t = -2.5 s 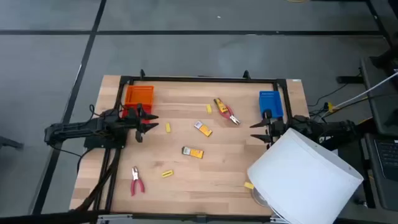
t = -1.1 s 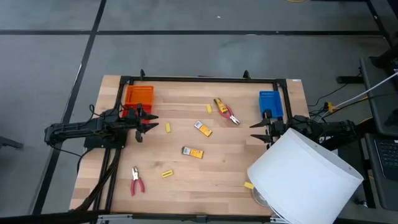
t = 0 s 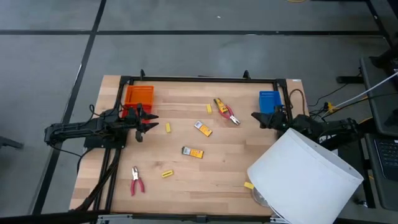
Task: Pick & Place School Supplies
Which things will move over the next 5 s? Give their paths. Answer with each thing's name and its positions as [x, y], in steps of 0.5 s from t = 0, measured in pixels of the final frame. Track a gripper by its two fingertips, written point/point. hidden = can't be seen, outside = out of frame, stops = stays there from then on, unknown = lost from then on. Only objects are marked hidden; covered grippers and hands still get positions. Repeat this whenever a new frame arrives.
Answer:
robot's left gripper: [159, 117]/[159, 123] [119, 90]/[115, 95] [126, 85]/[122, 91] [138, 117]/[143, 119] [172, 136]/[174, 142] [182, 141]/[181, 152] [191, 144]/[188, 155] [193, 145]/[191, 156] [193, 148]/[192, 155] [194, 144]/[194, 149] [175, 117]/[177, 121]
robot's right gripper: [254, 113]/[252, 114] [265, 104]/[261, 102] [270, 102]/[265, 98] [266, 108]/[261, 104] [266, 113]/[260, 110] [268, 111]/[262, 108] [267, 110]/[261, 107] [267, 111]/[261, 108] [268, 112]/[262, 109] stops

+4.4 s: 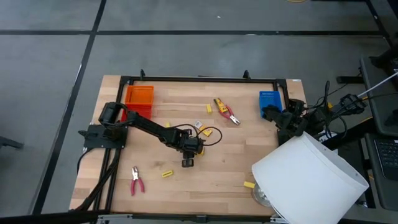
yellow pencil lead pack: [193, 151] hidden hidden hidden hidden hidden [139, 117] hidden hidden [139, 118] [139, 118]
robot's left gripper: [193, 147]/[193, 152] [180, 122]/[182, 127] [150, 117]/[155, 119] [137, 114]/[141, 112] [140, 110]/[143, 107] [136, 109]/[139, 105] [135, 115]/[139, 109] [152, 105]/[158, 102] [190, 123]/[192, 129] [203, 129]/[197, 137] [203, 123]/[198, 132]

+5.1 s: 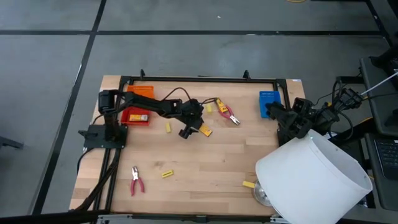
yellow pencil lead pack: [203, 129] [203, 129] [203, 129] [202, 129] [197, 120] [181, 116] [164, 115] [150, 113] hidden hidden hidden
robot's left gripper: [203, 123]/[199, 131] [205, 124]/[200, 132] [204, 126]/[199, 133] [202, 126]/[199, 132] [197, 116]/[196, 122] [181, 113]/[180, 119] [163, 114]/[163, 120] [146, 110]/[149, 115] [135, 113]/[141, 116] [133, 115]/[139, 117] [132, 115]/[138, 116]

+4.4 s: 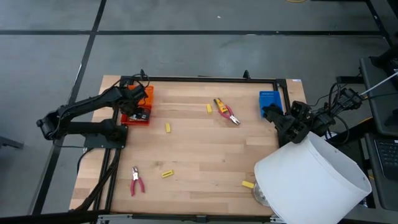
lamp with white shade: [311, 180] [311, 180] [311, 180] [310, 179] [307, 179] [304, 178] [301, 178] stops
robot's left gripper: [134, 114]/[140, 116] [131, 115]/[138, 116] [131, 113]/[139, 114] [164, 107]/[169, 111] [184, 114]/[185, 122] [180, 100]/[183, 108] [178, 97]/[181, 105] [179, 99]/[183, 107] [166, 97]/[170, 105] stops
robot's right gripper: [268, 113]/[263, 108] [268, 113]/[263, 108] [268, 113]/[263, 108] [267, 111]/[262, 107] [265, 108]/[262, 103] [242, 117]/[240, 113] [228, 102]/[229, 99] [218, 94]/[221, 91] [203, 107]/[206, 101] [210, 107]/[214, 102] [213, 108]/[217, 103]

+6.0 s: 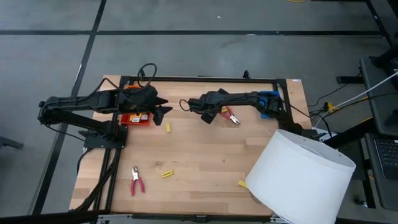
yellow pencil lead pack: [221, 105] [221, 105] [221, 105] hidden hidden hidden [189, 101] stops
robot's left gripper: [168, 102]/[172, 108] [169, 102]/[173, 108] [169, 103]/[173, 109] [169, 102]/[173, 108] [166, 96]/[171, 103] [176, 97]/[180, 104] [188, 99]/[190, 106] [187, 111]/[186, 119] [187, 105]/[183, 111] [192, 107]/[189, 112] [191, 110]/[191, 111]
robot's right gripper: [215, 109]/[220, 102] [218, 110]/[222, 103] [218, 106]/[222, 101] [219, 105]/[220, 104] [210, 96]/[211, 95] [194, 95]/[196, 94] [191, 100]/[192, 99] stops

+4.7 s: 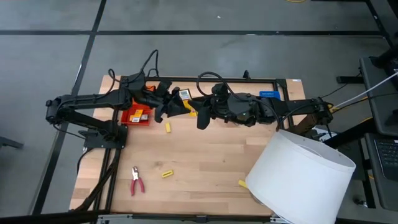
yellow pencil lead pack: [188, 103] [187, 103] [172, 97] [150, 89] hidden [145, 114] [145, 116] hidden hidden hidden hidden
robot's left gripper: [193, 108]/[190, 111] [191, 111]/[190, 112] [177, 103]/[177, 104] [143, 94]/[144, 94] [146, 108]/[147, 108] [143, 112]/[145, 111] [152, 100]/[155, 97] [163, 127]/[167, 126] [163, 125]/[168, 125] [158, 123]/[163, 122] [163, 124]/[170, 123]
robot's right gripper: [189, 101]/[190, 100] [188, 101]/[189, 100] [193, 97]/[198, 91] [205, 104]/[212, 98] [213, 112]/[219, 106] [233, 105]/[240, 100] [233, 107]/[240, 102] [235, 108]/[242, 103] [237, 113]/[244, 108] [245, 116]/[251, 109] [249, 116]/[256, 110]

